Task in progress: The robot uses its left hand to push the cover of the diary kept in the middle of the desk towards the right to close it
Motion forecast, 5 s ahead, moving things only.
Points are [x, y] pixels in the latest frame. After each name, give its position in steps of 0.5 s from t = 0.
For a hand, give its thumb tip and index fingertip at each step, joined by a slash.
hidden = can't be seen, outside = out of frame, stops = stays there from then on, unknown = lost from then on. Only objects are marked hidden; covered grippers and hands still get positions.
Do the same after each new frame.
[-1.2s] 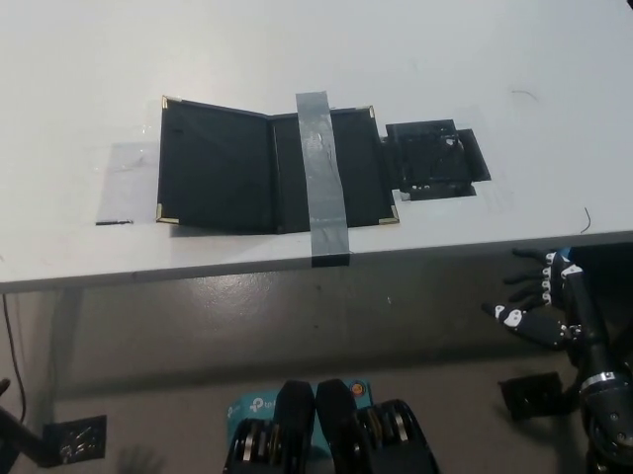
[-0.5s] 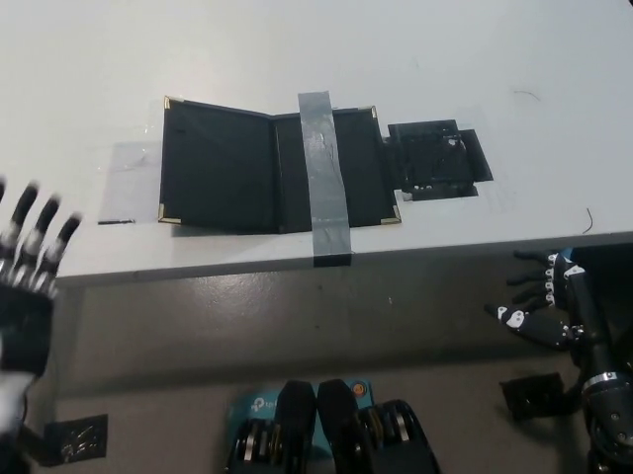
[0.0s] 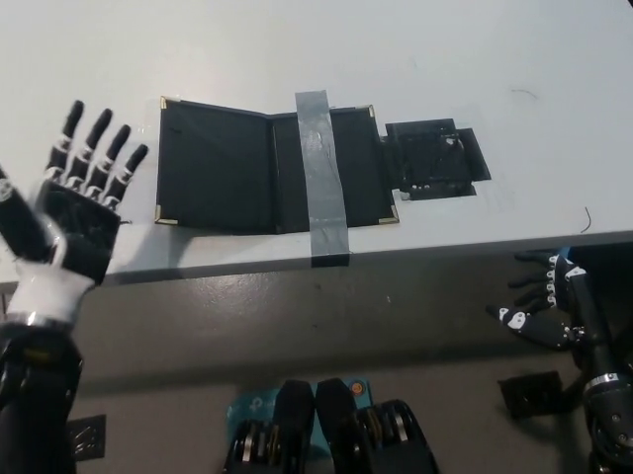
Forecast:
black diary with gold corners: [276, 168] [276, 168] [276, 168] [274, 170] [274, 173] [275, 172] [276, 170] [276, 169] [286, 167] [301, 164] [324, 159]
left robot hand: [0, 160]/[79, 103] [0, 131]/[59, 109] [0, 128]/[1, 101] [41, 152]/[98, 144] [64, 163]/[129, 167] [39, 167]/[104, 171] [20, 168]/[86, 170] [65, 175]/[131, 176] [81, 177]/[148, 172] [122, 163]/[190, 154] [257, 96]/[321, 98]
right robot hand: [488, 309]/[515, 257] [489, 311]/[517, 258] [490, 312]/[517, 260] [488, 310]/[516, 256] [487, 308]/[514, 254] [488, 307]/[516, 253] [489, 306]/[518, 252] [489, 305]/[518, 251] [491, 303]/[519, 247] [494, 299]/[519, 244] [493, 295]/[514, 246]

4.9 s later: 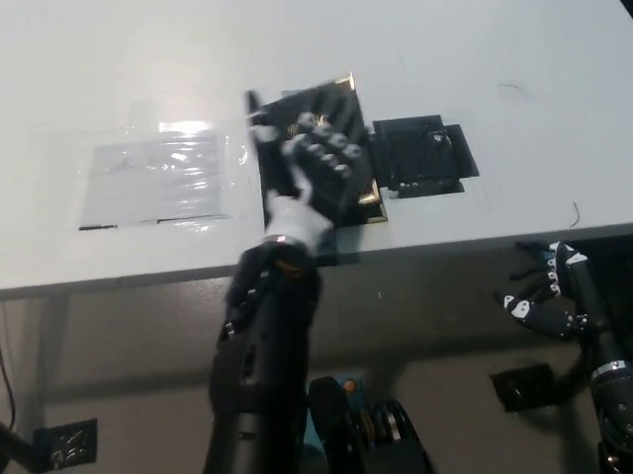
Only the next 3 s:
black diary with gold corners: [321, 158] [336, 164] stops
left robot hand: [251, 93]/[318, 93] [278, 107]/[331, 118] [281, 109]/[329, 111] [273, 120]/[302, 93] [203, 272]/[197, 225] [175, 407]/[145, 357] [147, 434]/[115, 378]
right robot hand: [494, 294]/[516, 245] [487, 299]/[505, 250] [489, 304]/[508, 254] [494, 308]/[513, 256] [496, 312]/[517, 259] [495, 315]/[517, 262] [497, 309]/[519, 257]

